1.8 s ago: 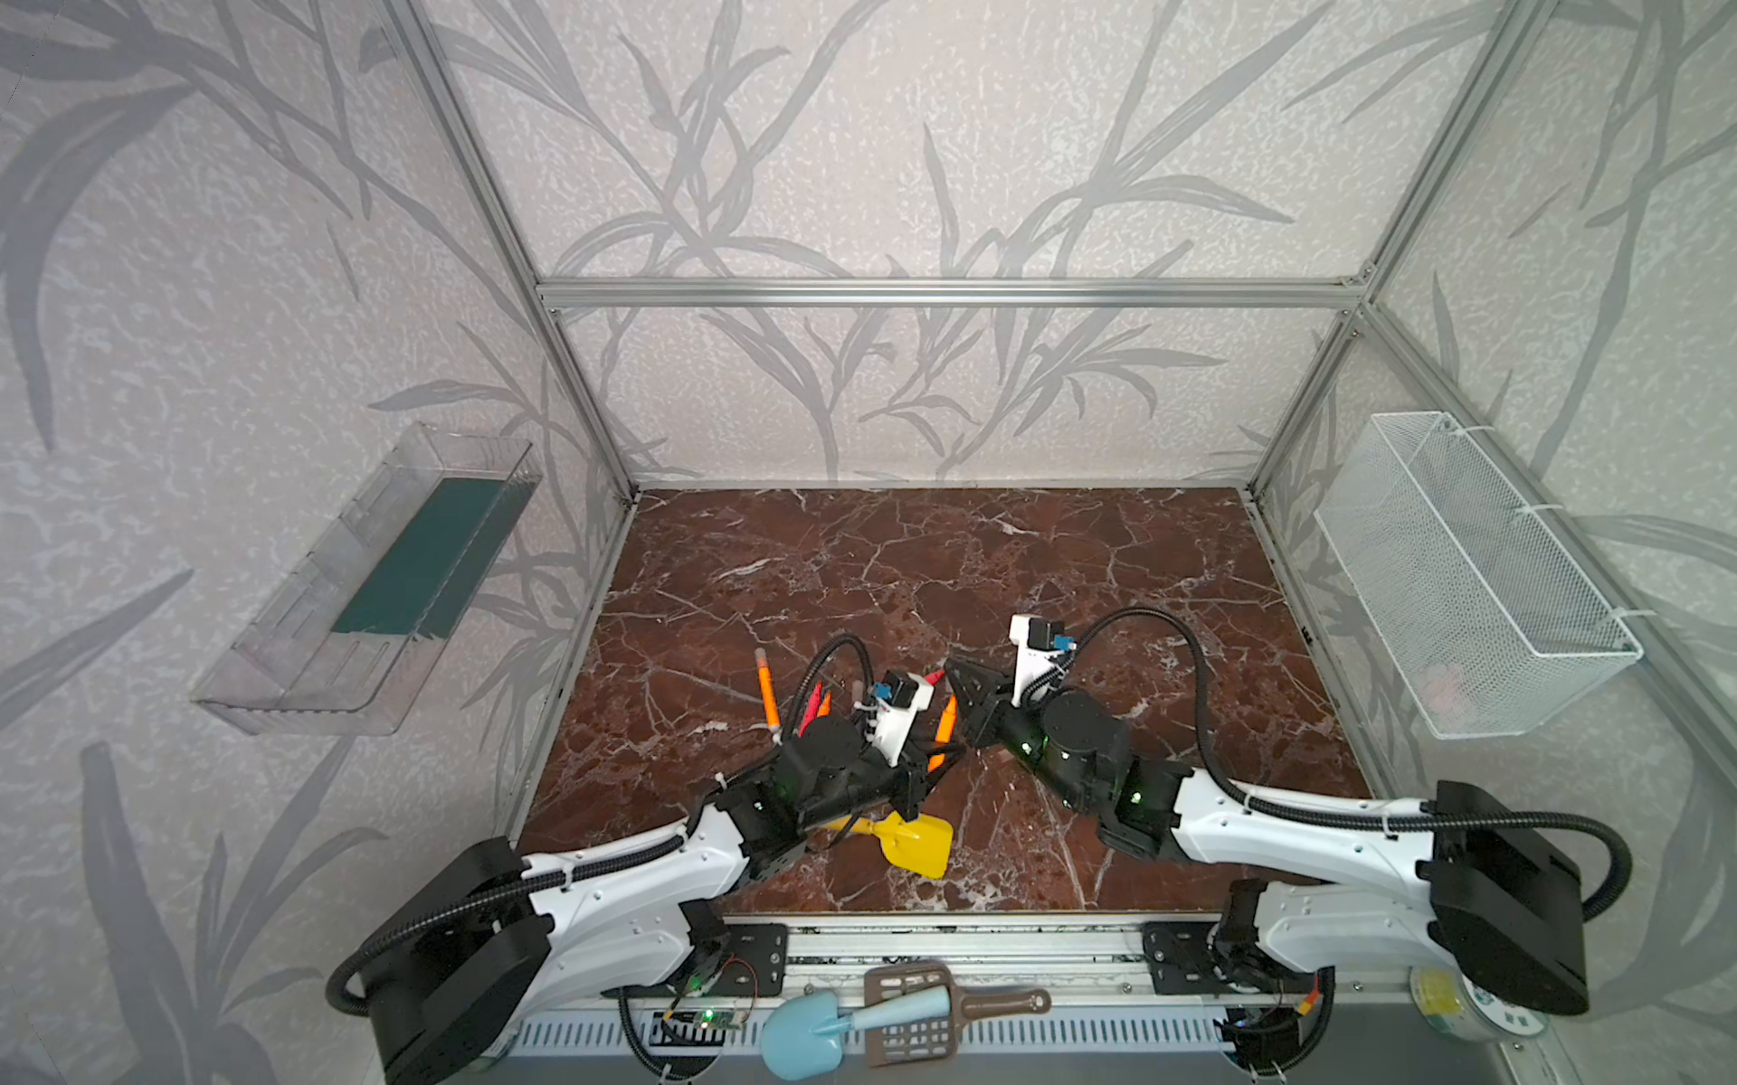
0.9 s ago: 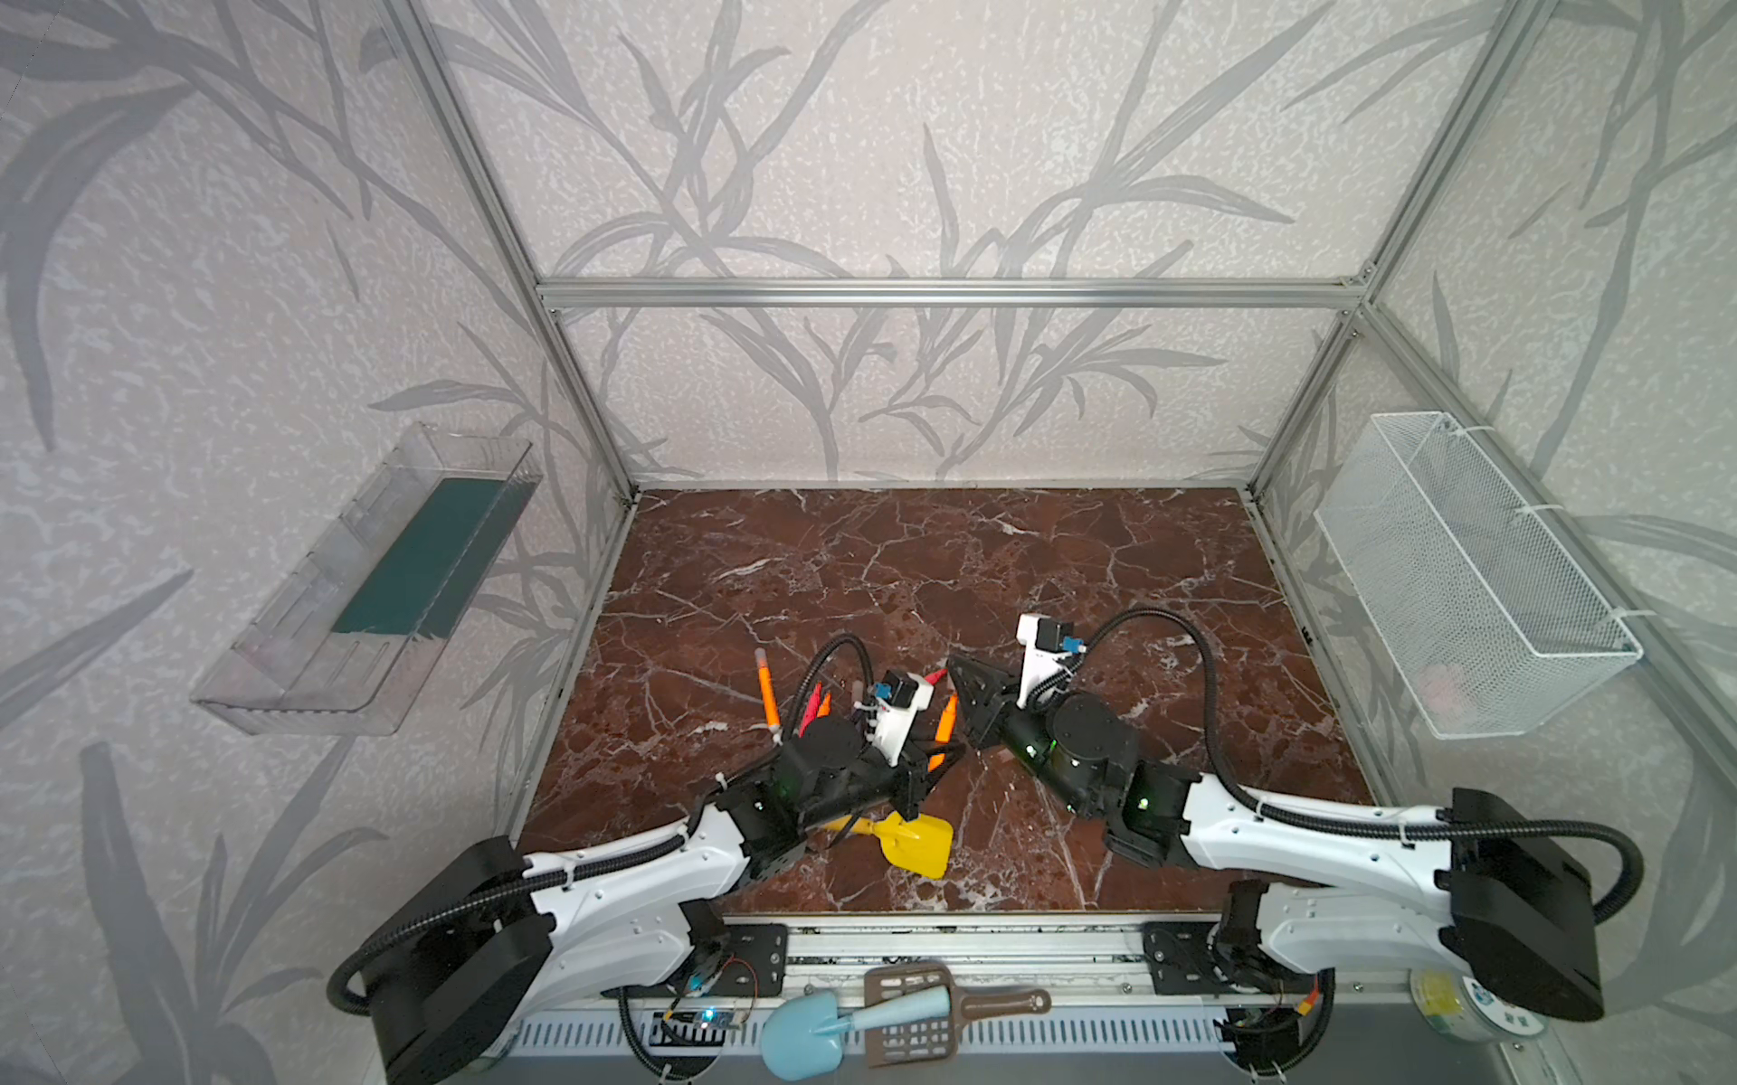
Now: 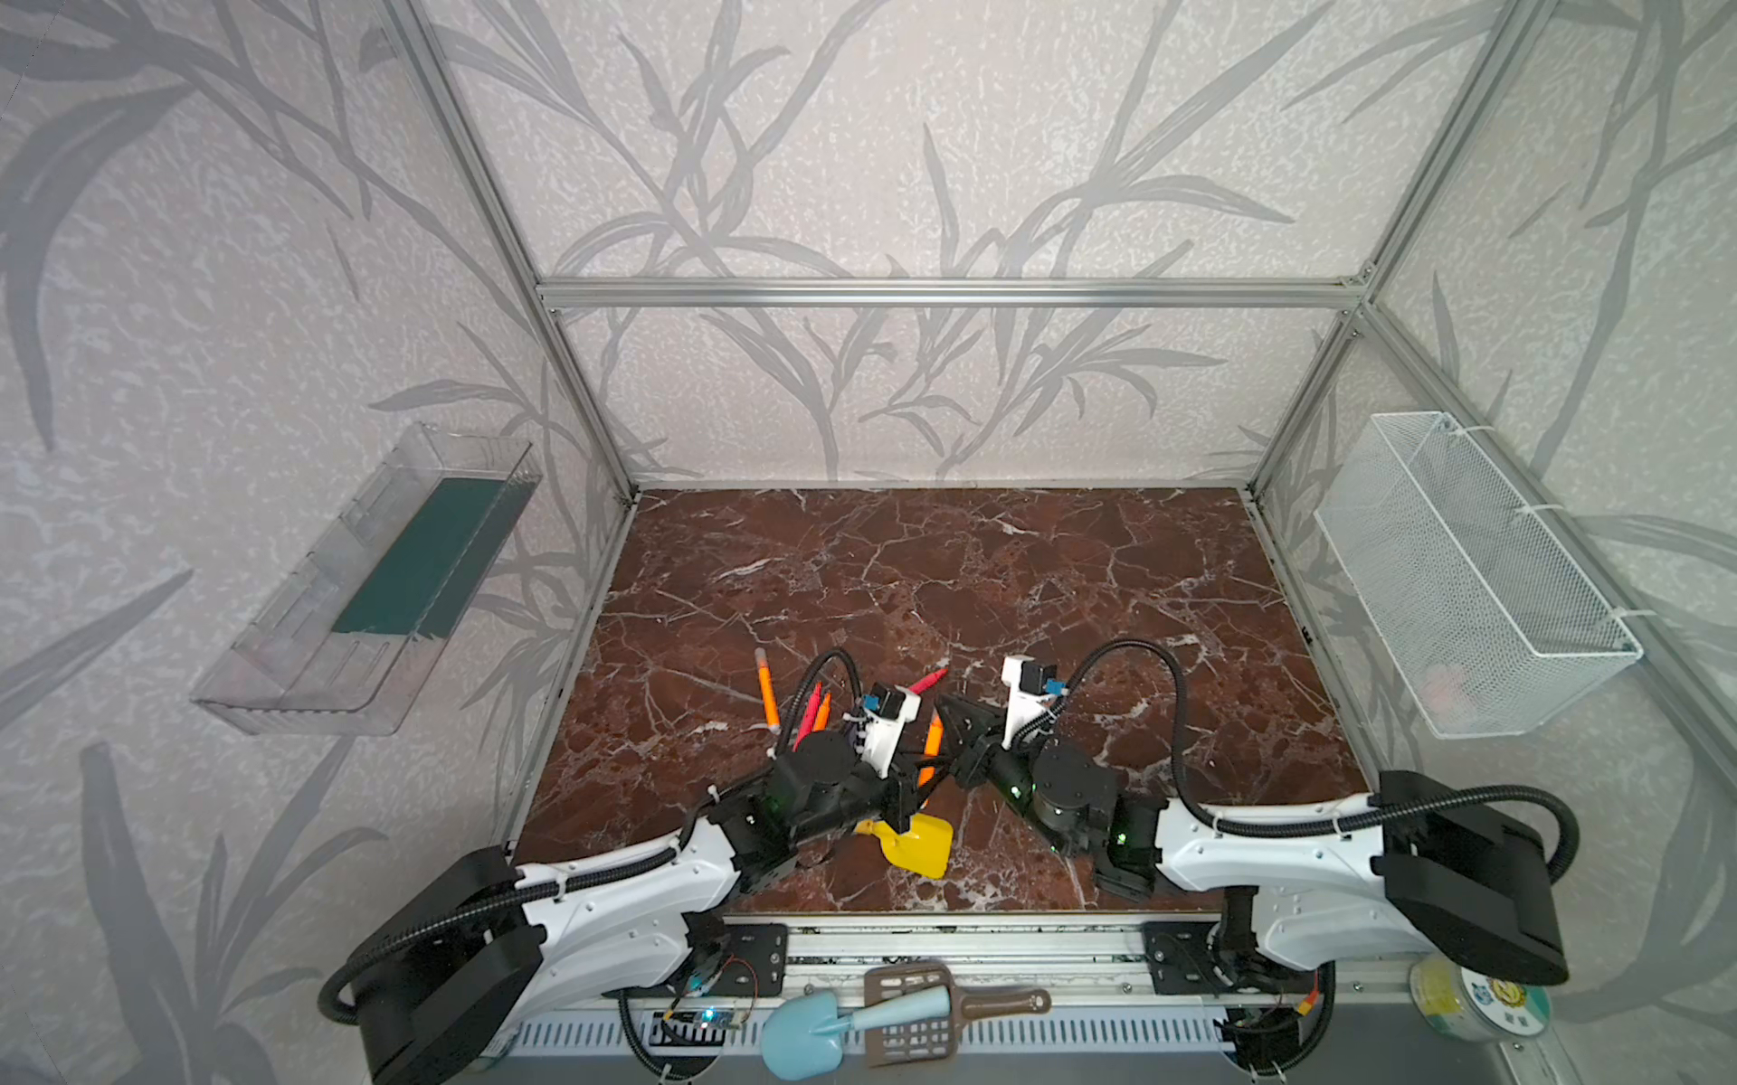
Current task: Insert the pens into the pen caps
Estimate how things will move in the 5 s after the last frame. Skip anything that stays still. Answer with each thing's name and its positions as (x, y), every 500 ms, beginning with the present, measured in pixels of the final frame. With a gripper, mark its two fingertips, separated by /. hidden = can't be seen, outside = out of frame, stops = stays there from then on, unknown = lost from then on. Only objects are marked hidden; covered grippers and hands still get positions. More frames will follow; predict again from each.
orange pen: (931, 746) (928, 741) (931, 745) (933, 750) (935, 754) (934, 752) (925, 746) (913, 740) (894, 694) (874, 693) (854, 692)
translucent pen cap: hidden (936, 705) hidden hidden hidden (954, 714) hidden hidden (901, 656) hidden hidden
left gripper: (934, 757)/(936, 768) (931, 752)/(934, 762) (932, 755)/(935, 766) (933, 758)/(936, 769) (935, 763)/(938, 773) (930, 761)/(935, 772) (917, 754)/(925, 765) (908, 746)/(916, 756) (889, 707)/(903, 713) (869, 697)/(886, 701) (848, 687)/(869, 690)
right gripper: (939, 703)/(939, 722) (942, 724)/(950, 751) (945, 713)/(949, 738) (949, 703)/(948, 726) (954, 703)/(952, 723) (956, 701)/(953, 722) (938, 694)/(938, 713) (928, 694)/(928, 717) (924, 732)/(929, 764) (1021, 724)/(1028, 752) (1118, 716)/(1126, 739)

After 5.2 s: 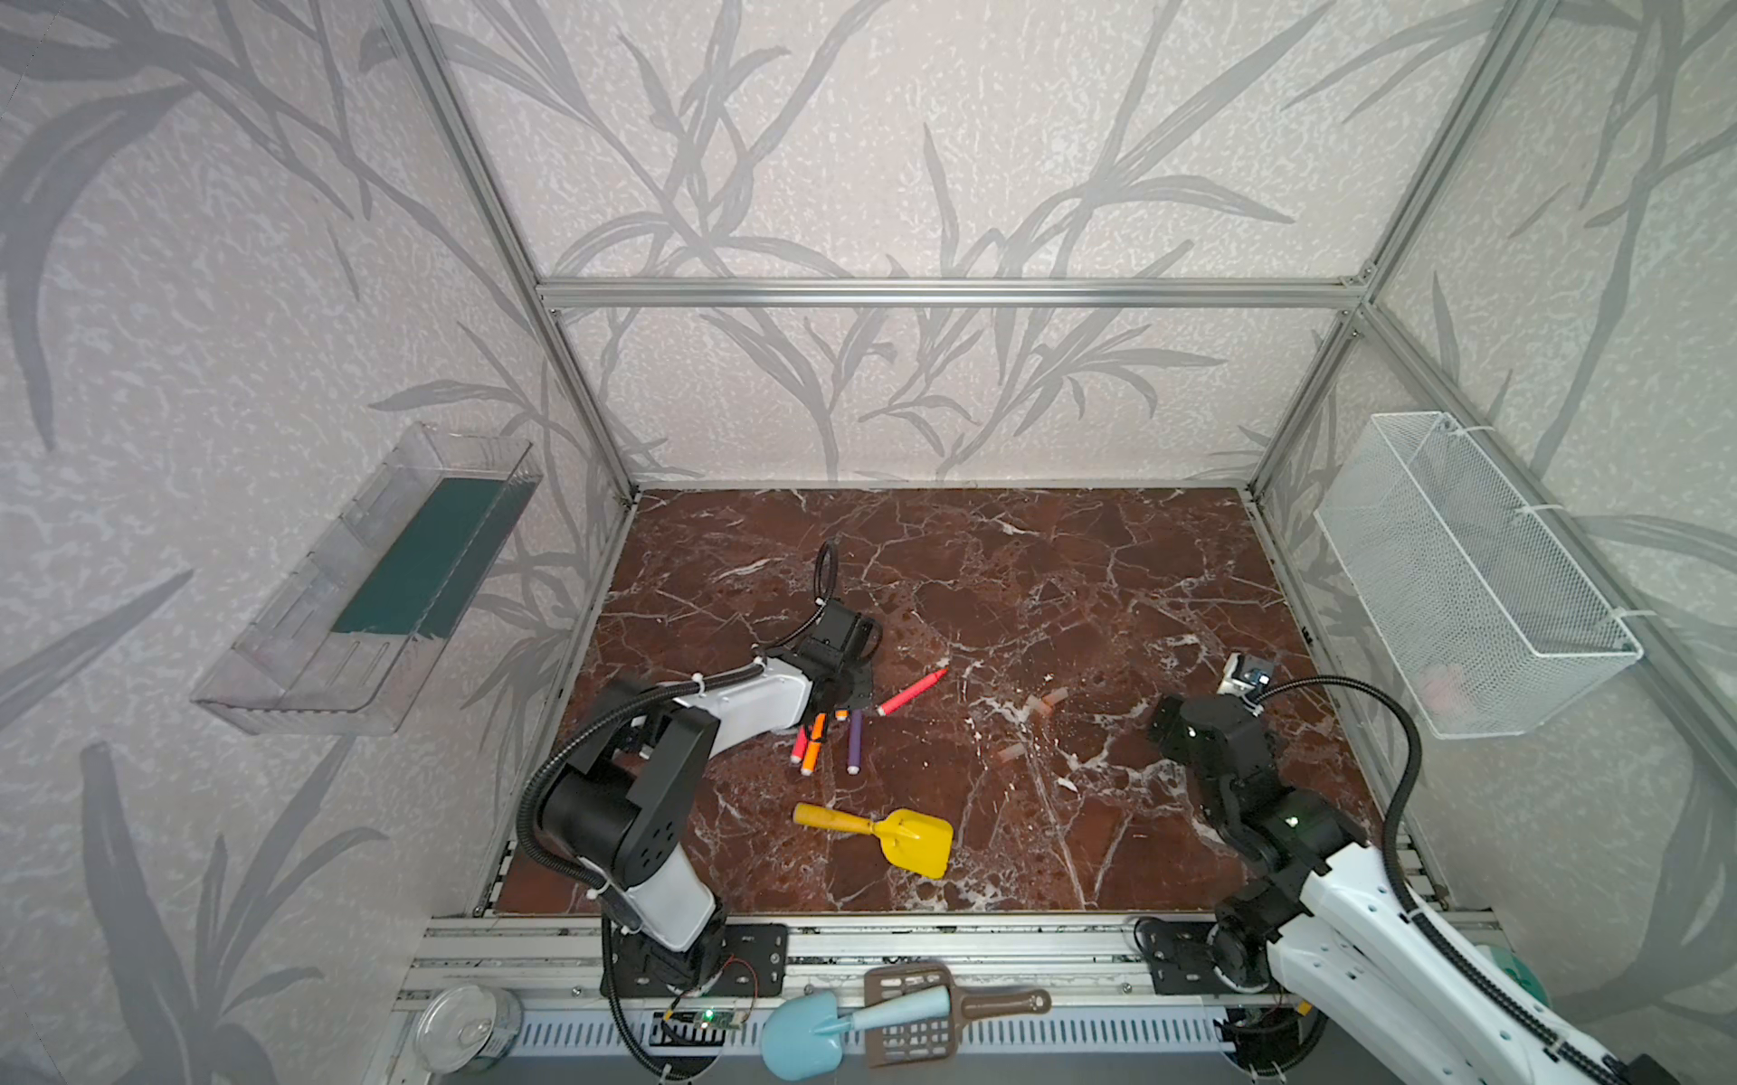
orange pen: (817, 735) (817, 735) (817, 735) (817, 735) hidden hidden hidden (879, 703) (892, 724) (902, 742) (906, 734)
left gripper: (841, 684)/(863, 686) (822, 708)/(845, 711) (803, 732)/(828, 735) (805, 740)/(830, 742) (807, 743)/(830, 746) (814, 746)/(828, 749) (831, 740)/(842, 743) (865, 725)/(878, 730) (885, 735)/(897, 742) (895, 744)/(907, 752) (897, 744)/(911, 752)
right gripper: (1151, 713)/(1159, 735) (1151, 713)/(1159, 735) (1151, 713)/(1159, 735) (1151, 713)/(1159, 735) (1150, 713)/(1159, 735) (1147, 713)/(1155, 735) (1094, 713)/(1104, 739) (965, 713)/(982, 749) (908, 708)/(926, 744) (908, 708)/(915, 739) (911, 706)/(914, 737)

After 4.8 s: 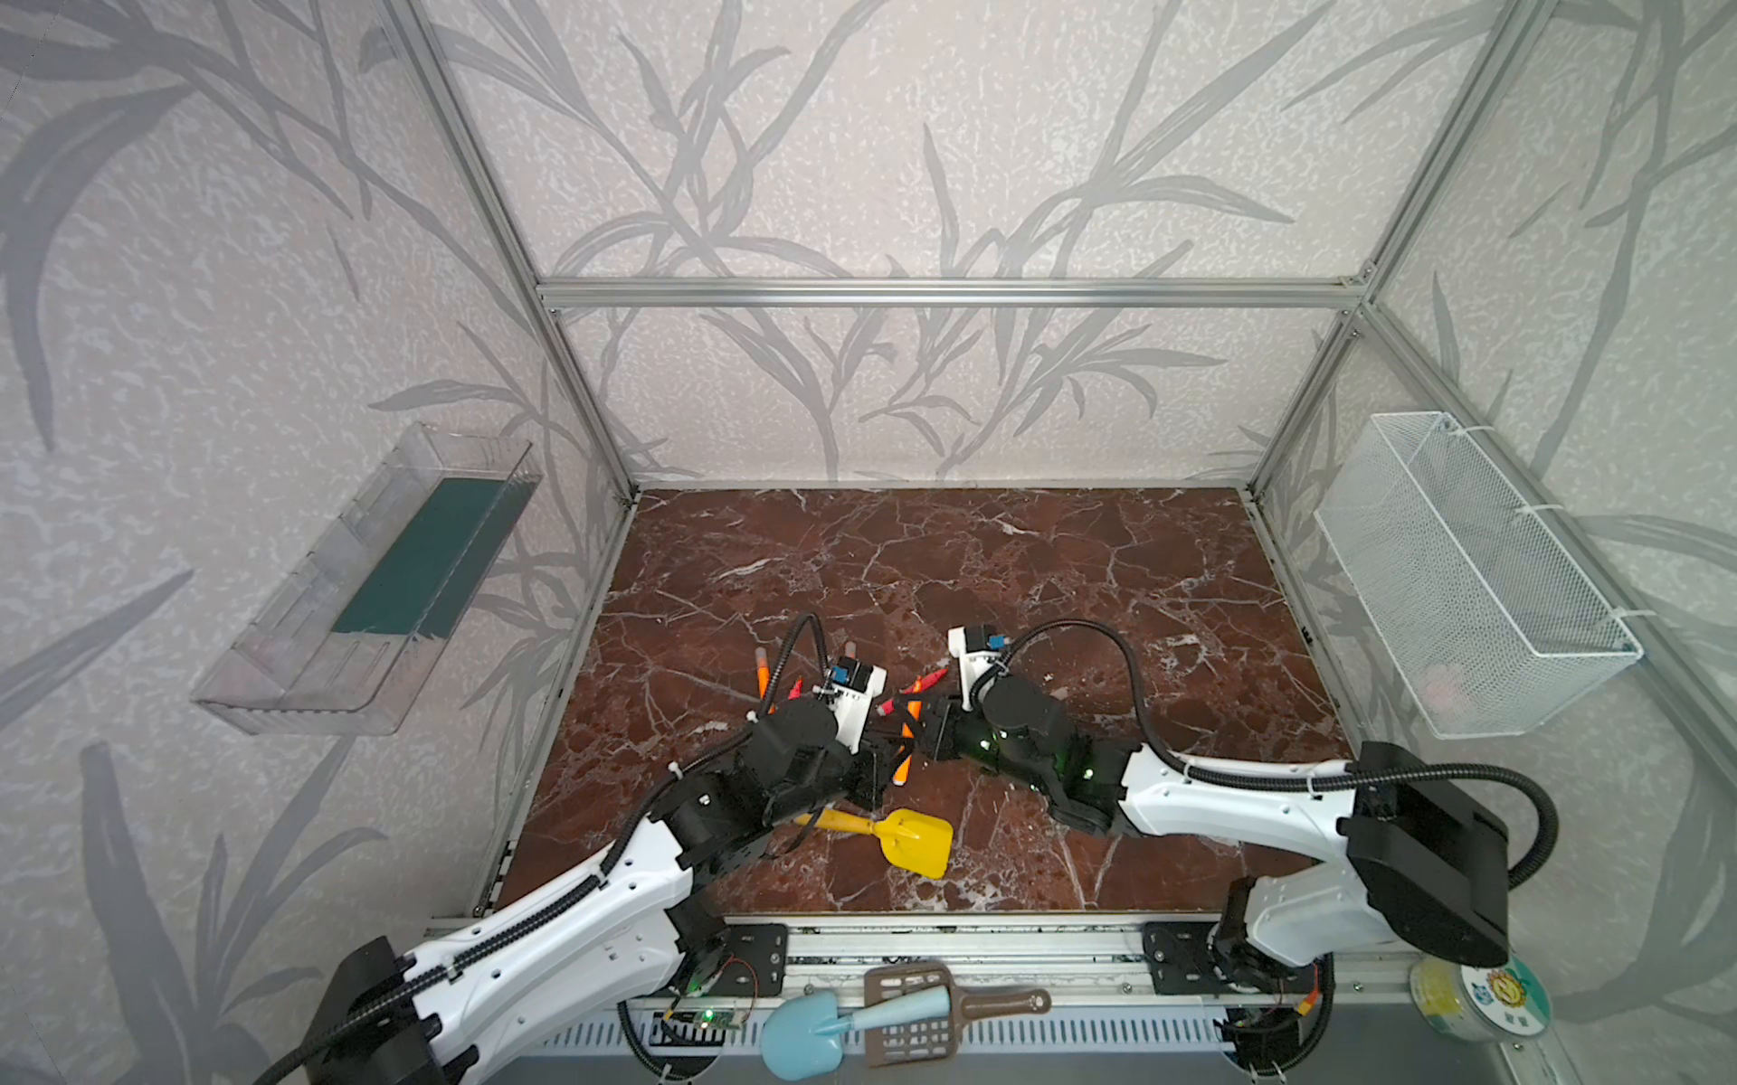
orange pen: (907, 741) (904, 725) (895, 728) (891, 727) (873, 692) (856, 702) stops
left gripper: (898, 746)/(912, 754) (896, 741)/(910, 750) (889, 743)/(903, 749) (883, 741)/(897, 746) (867, 710)/(883, 713) (850, 722)/(867, 723) stops
right gripper: (909, 708)/(915, 738) (914, 703)/(912, 736) (902, 705)/(903, 737) (901, 707)/(903, 740) (958, 704)/(965, 749) (1031, 717)/(1036, 759) (1052, 718)/(1053, 758) (1005, 721)/(1013, 762) (976, 725)/(990, 765) (982, 726)/(999, 763) (986, 725)/(1003, 758)

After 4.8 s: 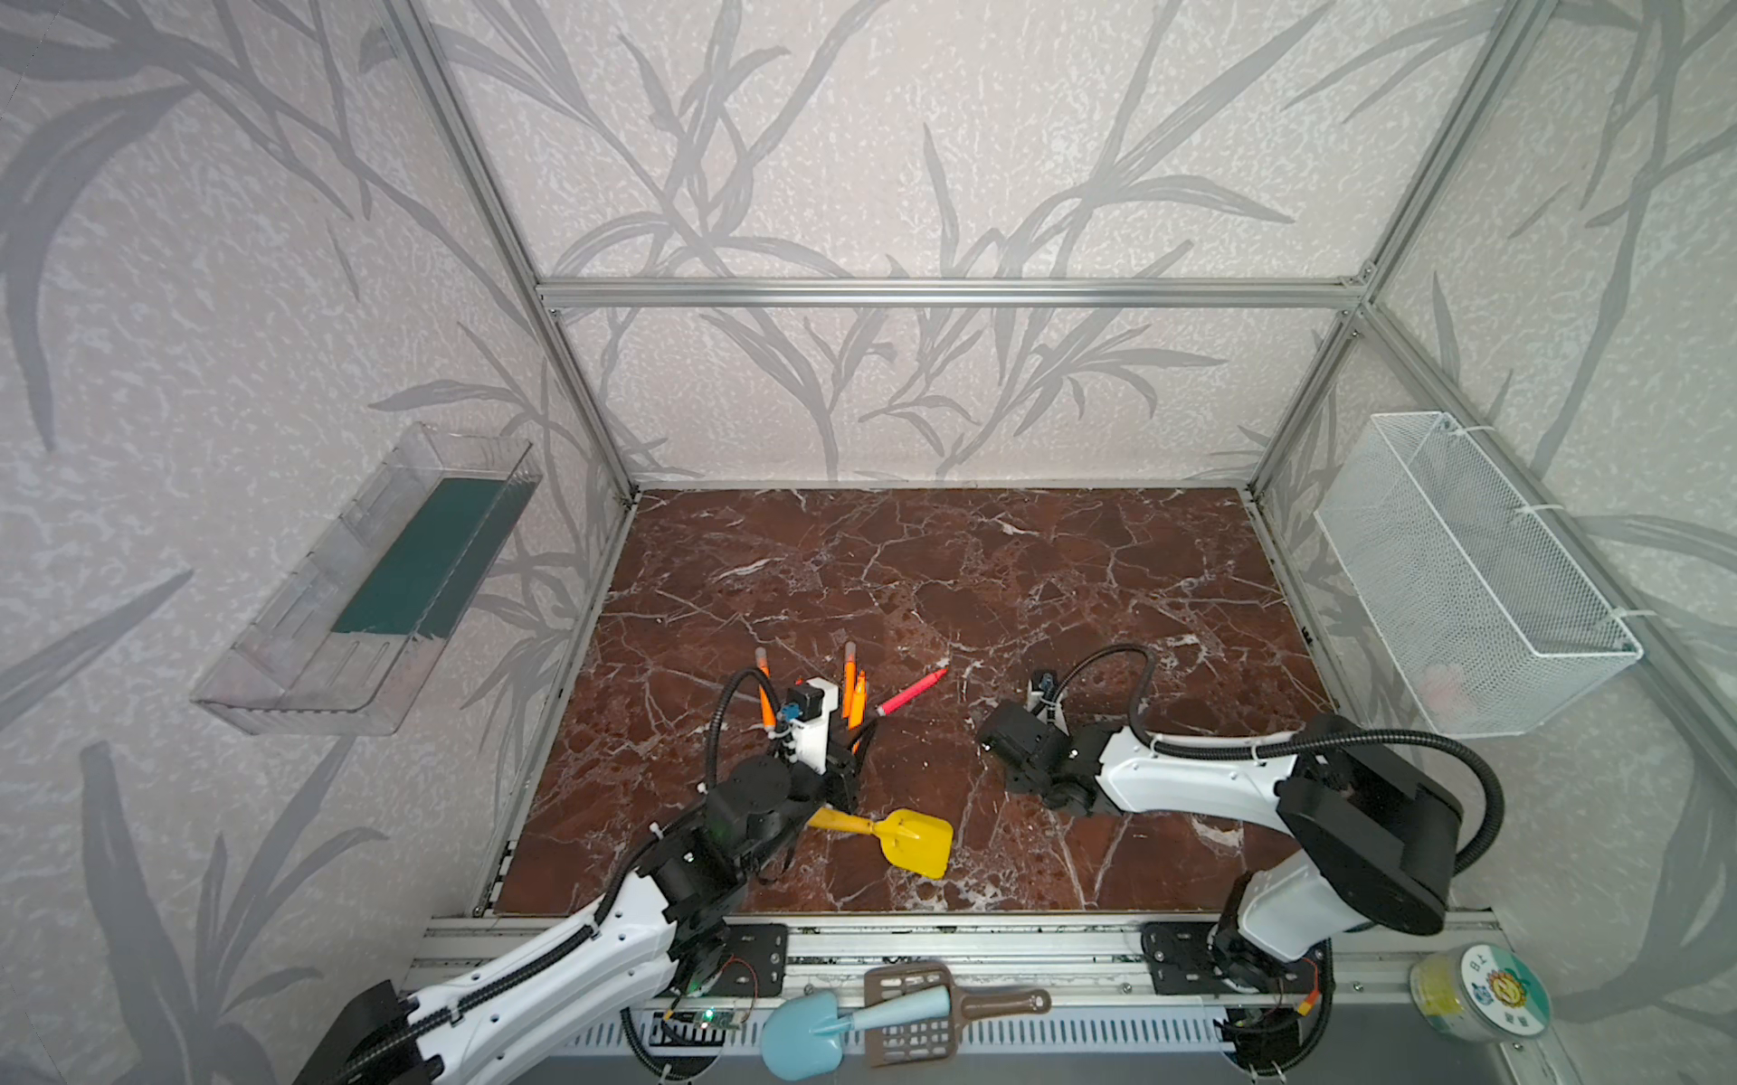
orange pen: (855, 713) (855, 713) (855, 713) (895, 725) (944, 740) (973, 746) stops
left gripper: (847, 735)/(863, 735) (847, 735)/(863, 735) (847, 735)/(863, 735) (887, 743)/(901, 748) (938, 753)/(949, 764) (968, 758)/(976, 770) stops
right gripper: (985, 727)/(1004, 762) (988, 722)/(1002, 751) (990, 717)/(999, 740) (994, 692)/(1002, 713) (999, 661)/(1007, 683) (997, 650)/(1004, 672) (988, 666)/(994, 687) (990, 669)/(996, 691) (988, 663)/(996, 687) (981, 676)/(989, 699) (974, 690)/(982, 710)

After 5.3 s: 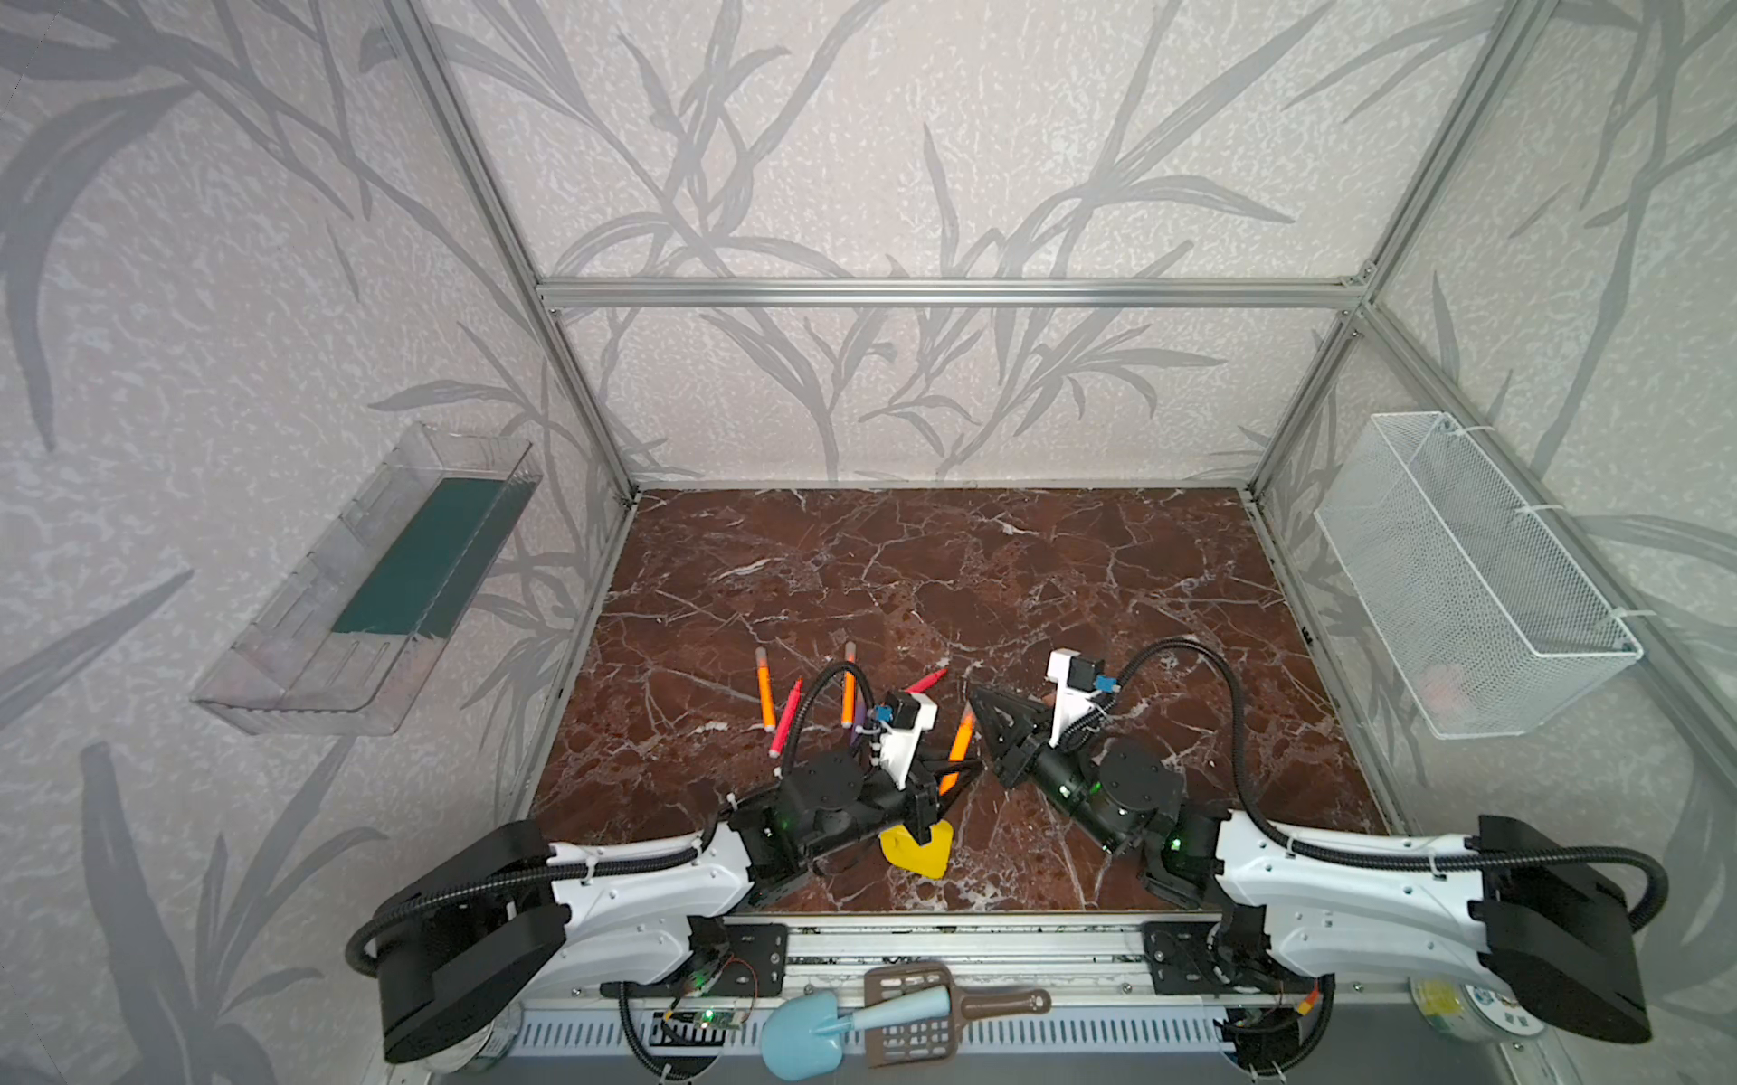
orange pen: (955, 749) (950, 743) (950, 743) (950, 746) (952, 746) (950, 752) (937, 756) (929, 754) (923, 757) (887, 703) (871, 711)
translucent pen cap: (969, 711) (964, 700) (964, 703) hidden hidden hidden hidden hidden hidden (892, 665) (874, 674)
left gripper: (955, 762)/(964, 773) (950, 754)/(958, 765) (950, 754)/(958, 765) (950, 757)/(958, 768) (952, 757)/(960, 768) (950, 763)/(955, 774) (937, 765)/(942, 776) (927, 765)/(932, 776) (920, 768)/(925, 778) (881, 718)/(897, 720) (864, 729)/(881, 729)
right gripper: (969, 692)/(977, 713) (974, 719)/(980, 738) (966, 694)/(974, 716) (953, 692)/(961, 713) (955, 685)/(963, 709) (957, 693)/(965, 715) (951, 700)/(956, 722) (940, 702)/(946, 724) (936, 711)/(942, 732) (1002, 715)/(1012, 766) (1095, 685)/(1094, 734)

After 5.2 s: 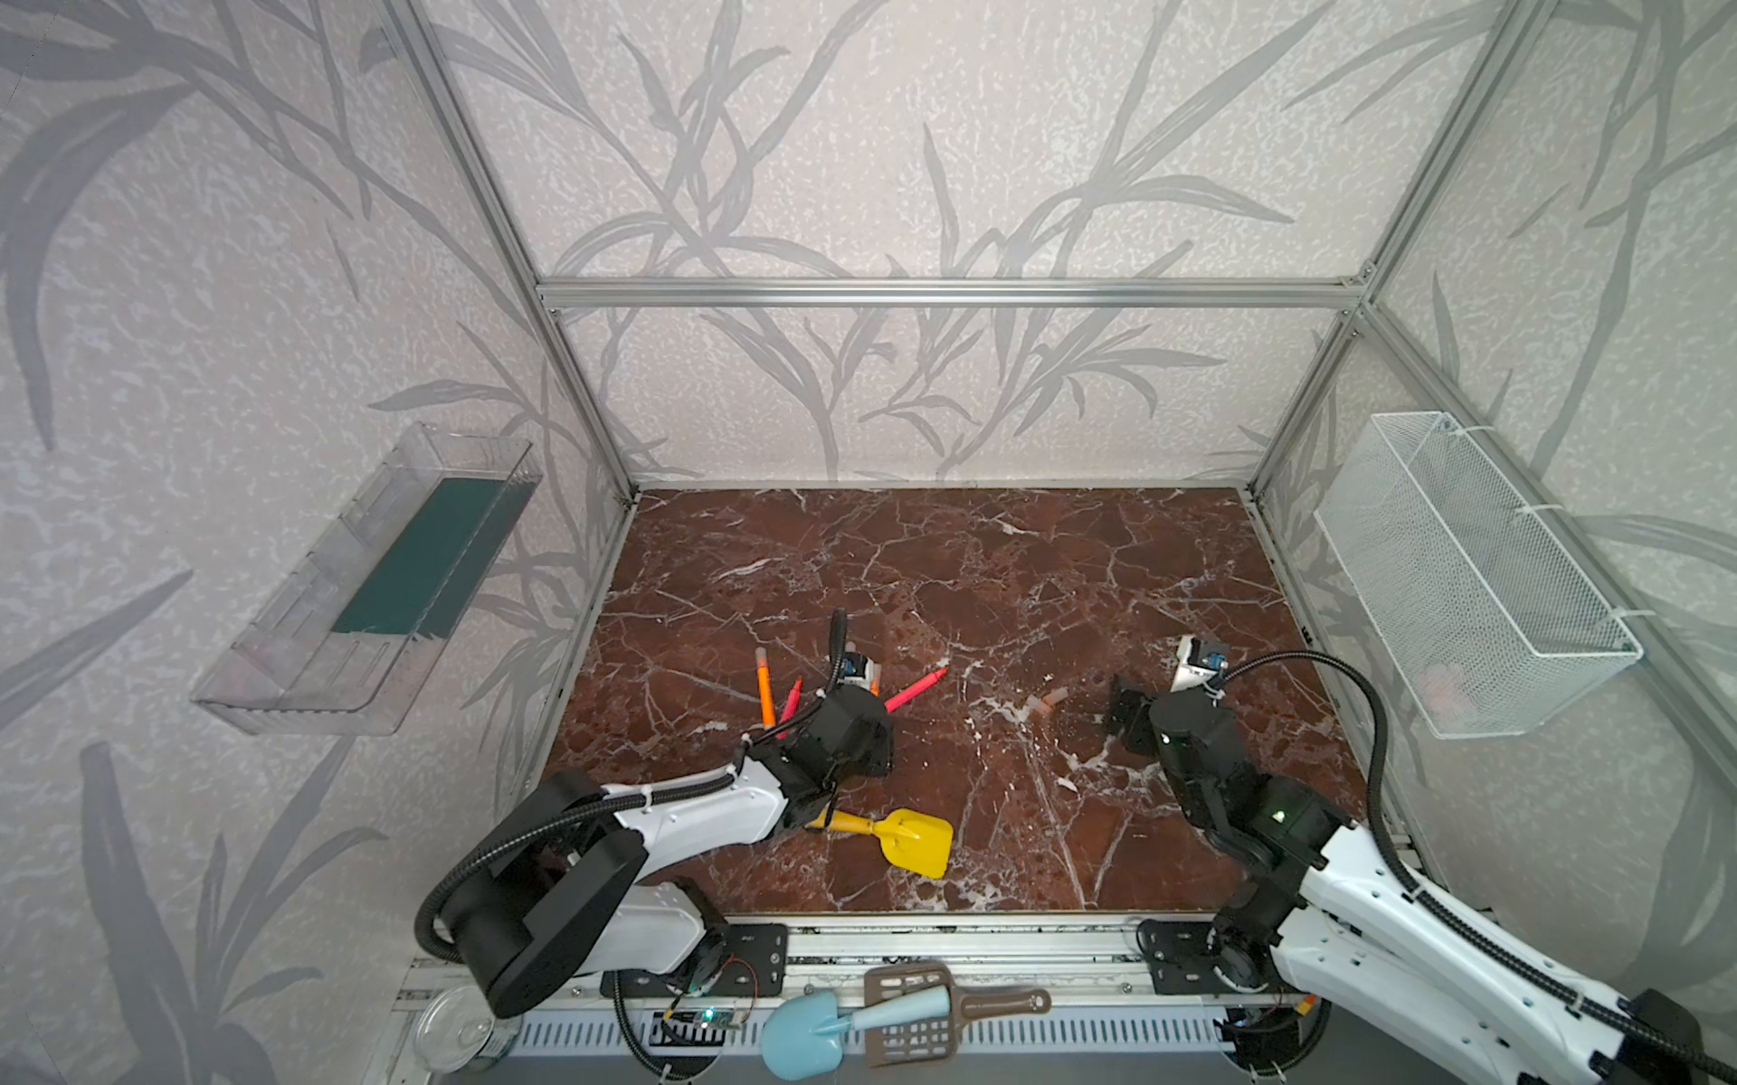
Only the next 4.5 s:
pink pen: (915, 689) (915, 689) (915, 689) (915, 689) (915, 689) (915, 689) hidden (921, 690) (942, 702) (958, 724)
left gripper: (866, 732)/(882, 732) (866, 729)/(886, 730) (866, 725)/(889, 727) (866, 722)/(893, 724) (882, 711)/(909, 719) (906, 700)/(930, 712) (905, 692)/(927, 706) (910, 694)/(924, 705) (929, 709)/(943, 718) (946, 730)/(958, 738)
right gripper: (1113, 684)/(1107, 727) (1120, 686)/(1115, 726) (1127, 689)/(1122, 725) (1134, 692)/(1129, 724) (1134, 692)/(1129, 724) (1134, 692)/(1129, 724) (1134, 692)/(1129, 724) (1127, 692)/(1121, 727) (1064, 703)/(1069, 743) (995, 707)/(1007, 749)

